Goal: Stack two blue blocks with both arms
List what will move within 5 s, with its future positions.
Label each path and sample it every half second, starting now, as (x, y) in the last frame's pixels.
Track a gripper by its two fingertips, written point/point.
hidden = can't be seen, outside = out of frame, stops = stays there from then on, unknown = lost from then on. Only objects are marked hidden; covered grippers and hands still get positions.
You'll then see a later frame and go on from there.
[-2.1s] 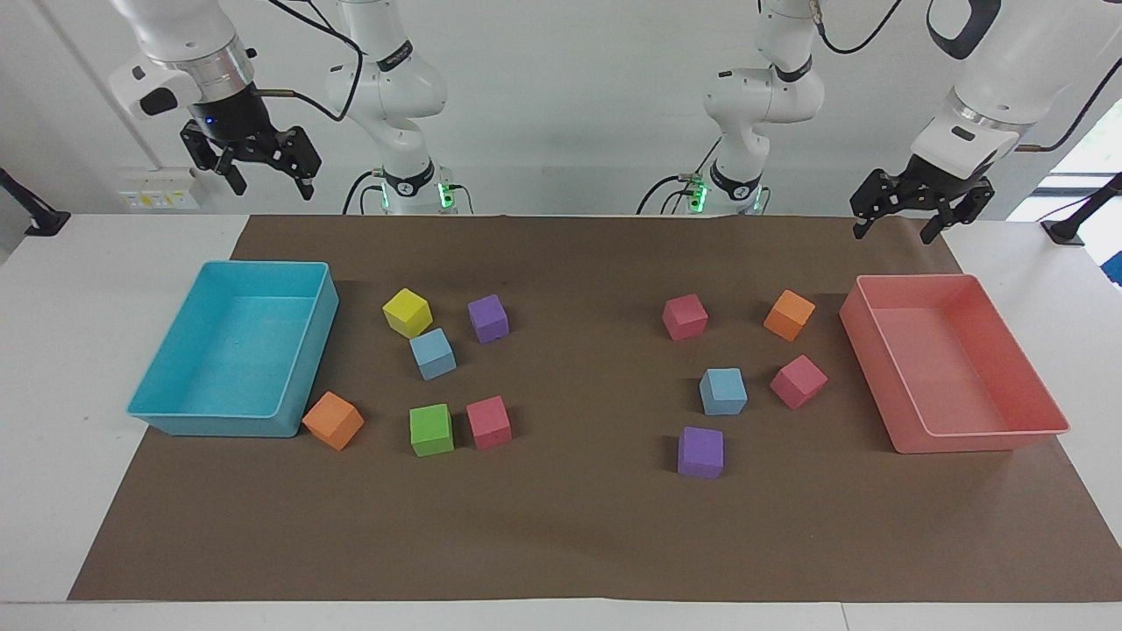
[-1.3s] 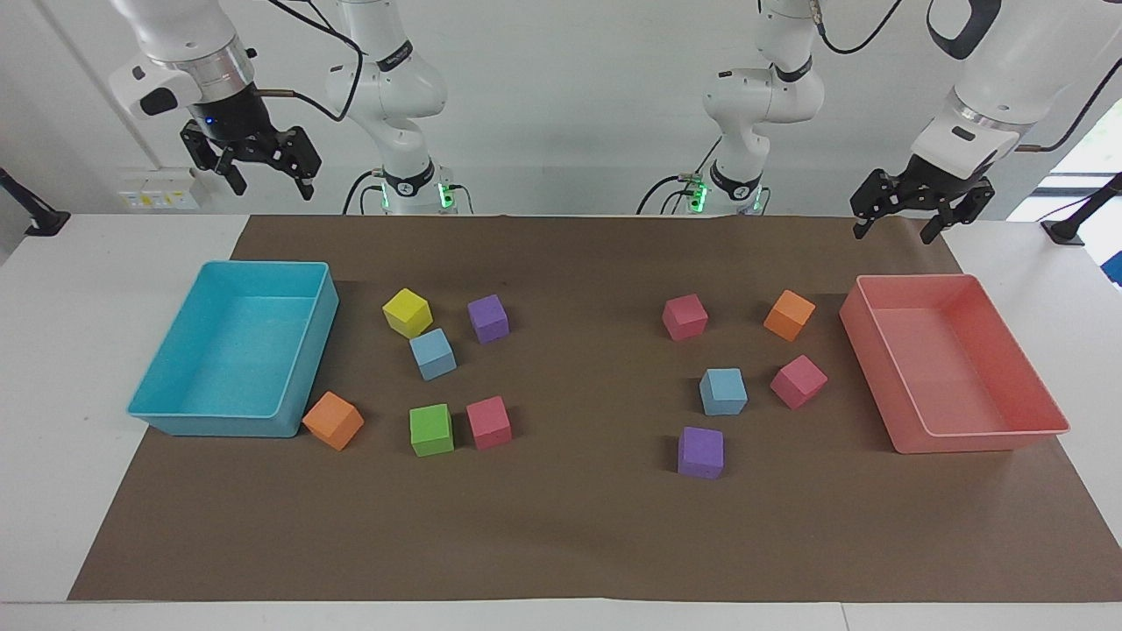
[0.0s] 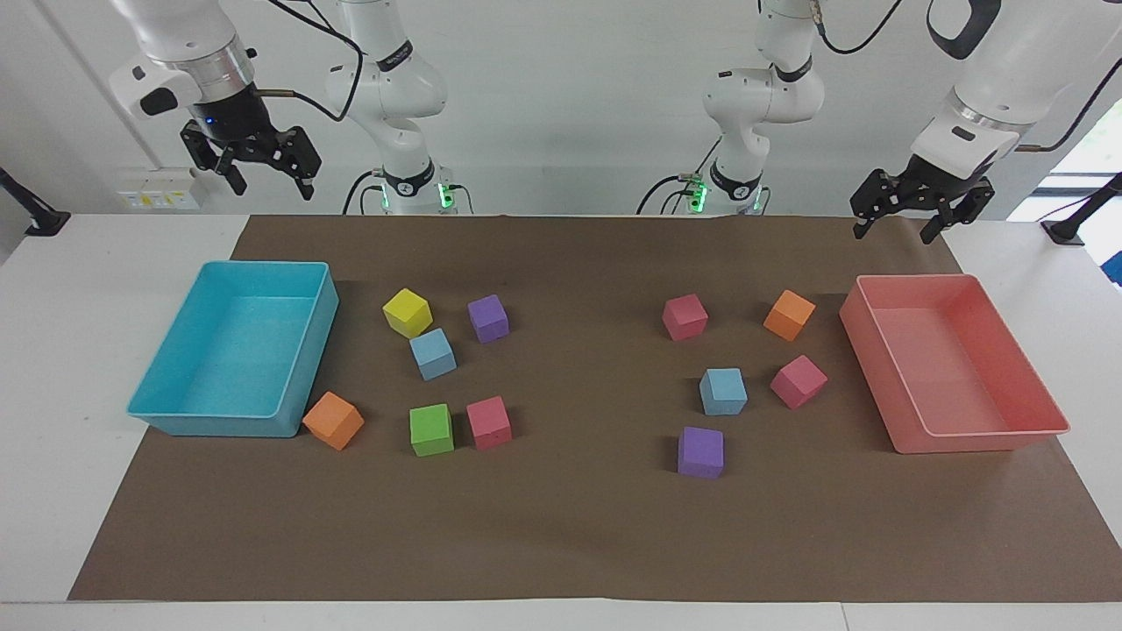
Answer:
robot's right gripper: (243, 190)/(305, 194) (245, 190)/(307, 194) (247, 190)/(310, 195) (248, 191)/(311, 195) (248, 190)/(311, 195) (248, 190)/(311, 195) (249, 191)/(312, 195) (259, 181)/(321, 184) (322, 217)/(382, 215) (363, 267)/(418, 260) (397, 324)/(446, 305)

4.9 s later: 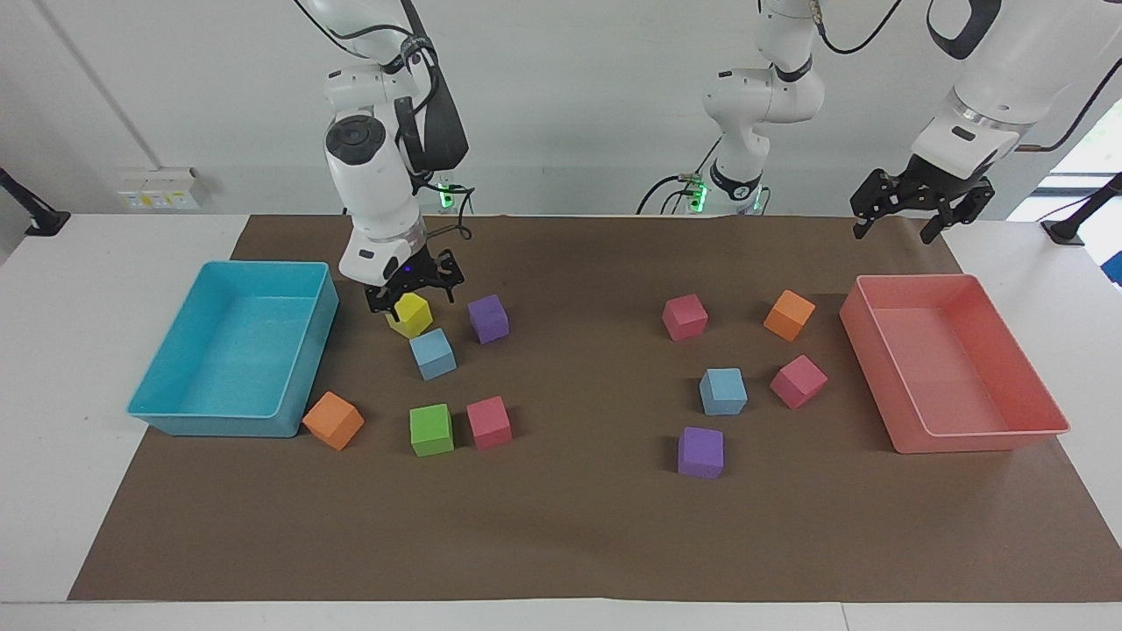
blue block: (433, 354) (433, 354) (433, 354) (433, 354) (435, 354) (433, 352) (423, 329) (439, 324) (504, 340) (564, 358) (587, 369)
robot's right gripper: (397, 318)/(447, 301) (400, 336)/(445, 317) (405, 350)/(449, 332) (408, 355)/(450, 337) (414, 354)/(446, 342) (418, 350)/(444, 342) (406, 320)/(433, 314) (413, 318)/(441, 311) (486, 330)/(514, 326) (556, 351)/(582, 348) (569, 362)/(595, 359)

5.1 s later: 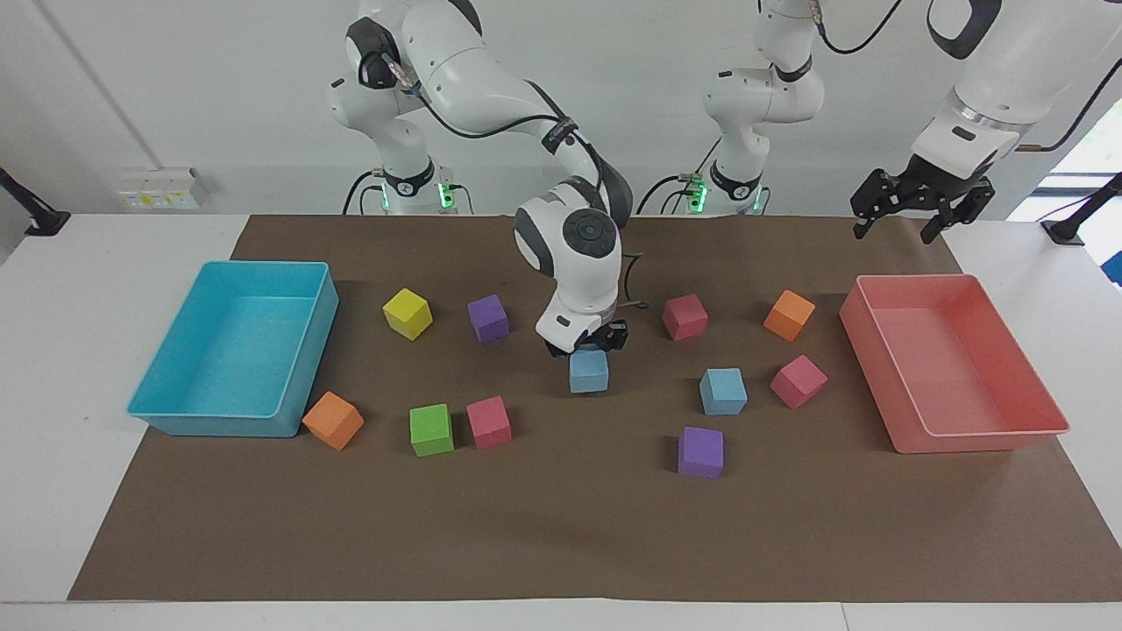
robot's left gripper: (864, 233)/(927, 237) (864, 233)/(927, 237) (861, 233)/(924, 237) (861, 263)/(925, 267) (819, 333)/(880, 338) (743, 371)/(798, 375) (711, 376)/(762, 381) (709, 385)/(758, 390) (699, 393)/(746, 395) (699, 393)/(745, 393) (707, 395)/(736, 394)
robot's right gripper: (571, 362)/(597, 359) (572, 364)/(596, 361) (572, 362)/(596, 360) (568, 358)/(611, 355) (549, 347)/(601, 346) (501, 356)/(551, 353) (503, 356)/(545, 352) (509, 361)/(541, 352) (531, 361)/(543, 359) (545, 365)/(545, 365) (551, 365)/(551, 365)

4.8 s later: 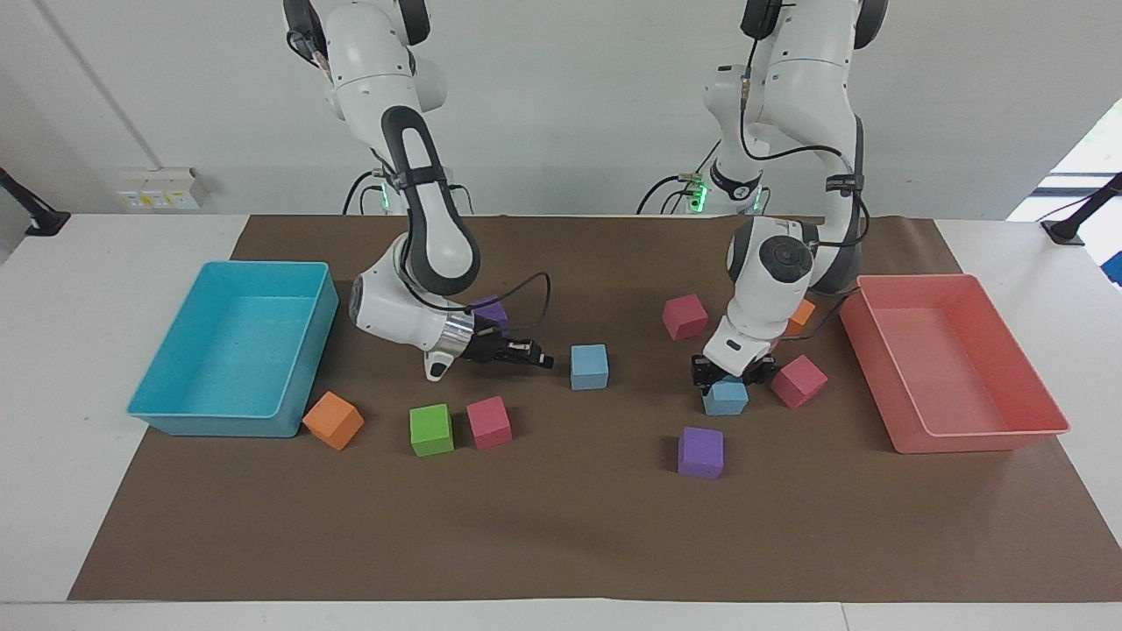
blue block: (724, 391) (692, 379) (654, 365) (617, 354) (597, 351) stops
robot's left gripper: (707, 395)/(735, 394) (697, 388)/(726, 386) (638, 368)/(669, 368) (595, 353)/(625, 354) (580, 349)/(610, 349) (575, 351)/(605, 351) stops

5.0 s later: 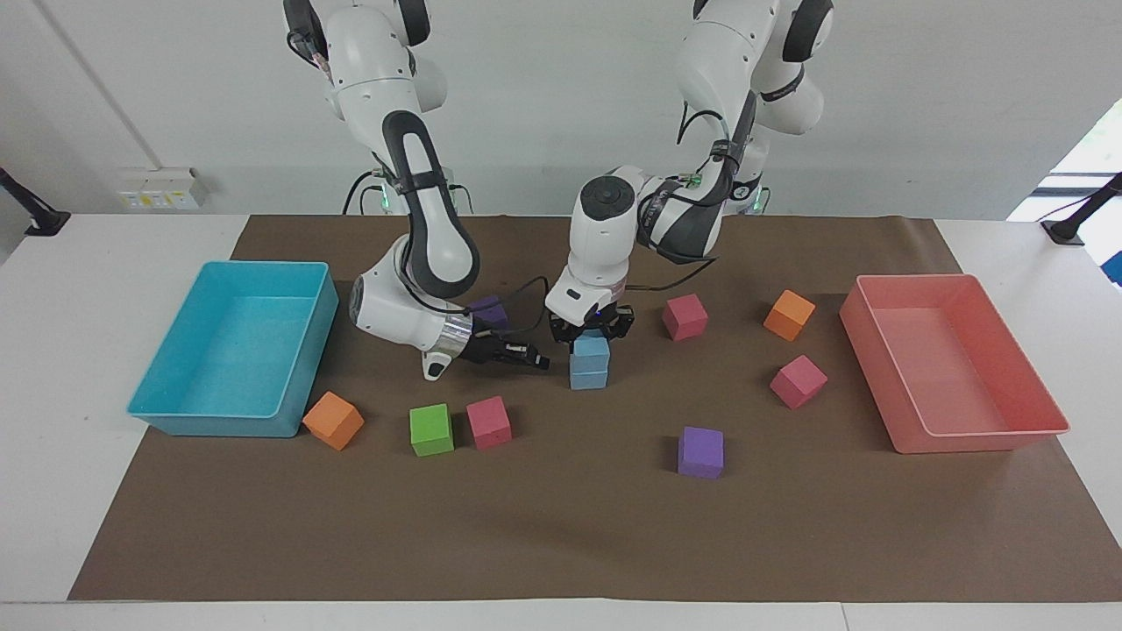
robot's left gripper: (572, 352)/(600, 350) (572, 353)/(601, 350) (574, 354)/(603, 351) (572, 354)/(605, 351) (564, 352)/(613, 348) (599, 331)/(650, 325) (700, 290)/(754, 288) (784, 263)/(844, 262) (846, 239)/(909, 236) (846, 239)/(909, 237) (870, 238)/(932, 234)
robot's right gripper: (546, 366)/(546, 366) (546, 366)/(546, 366) (546, 366)/(546, 366) (546, 366)/(546, 366) (546, 366)/(546, 366) (546, 367)/(546, 367) (529, 362)/(529, 362) (456, 368)/(474, 365) (409, 355)/(463, 349) (374, 321)/(433, 316) (299, 253)/(361, 255)

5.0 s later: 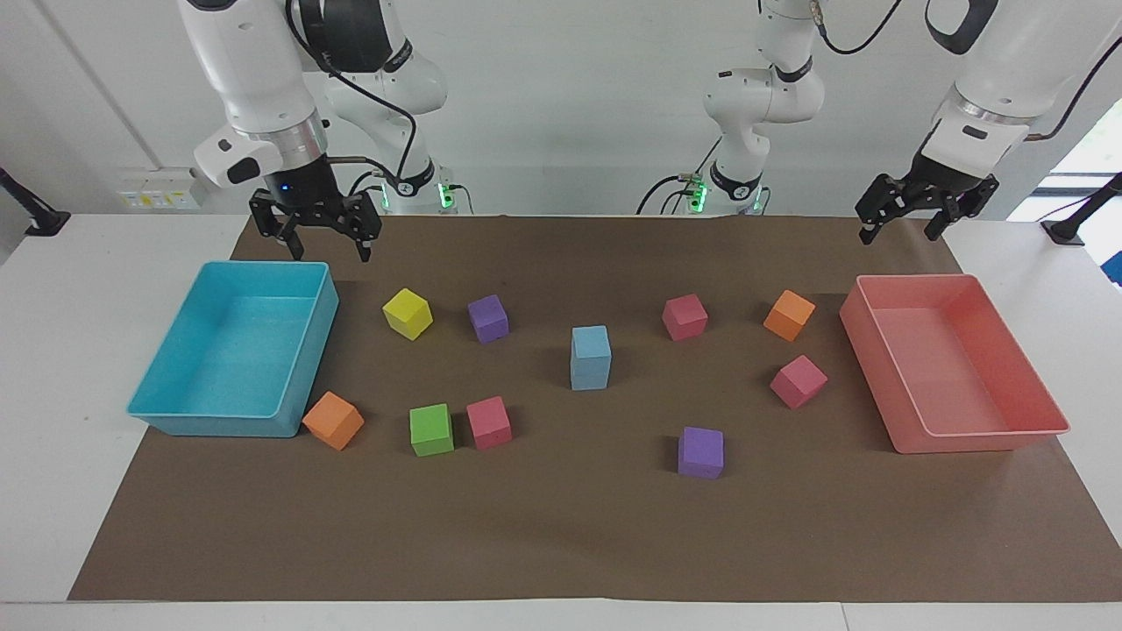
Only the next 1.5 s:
robot's right gripper: (301, 255)/(363, 257) (249, 208)/(312, 213) (246, 195)/(311, 198) (255, 191)/(320, 193)

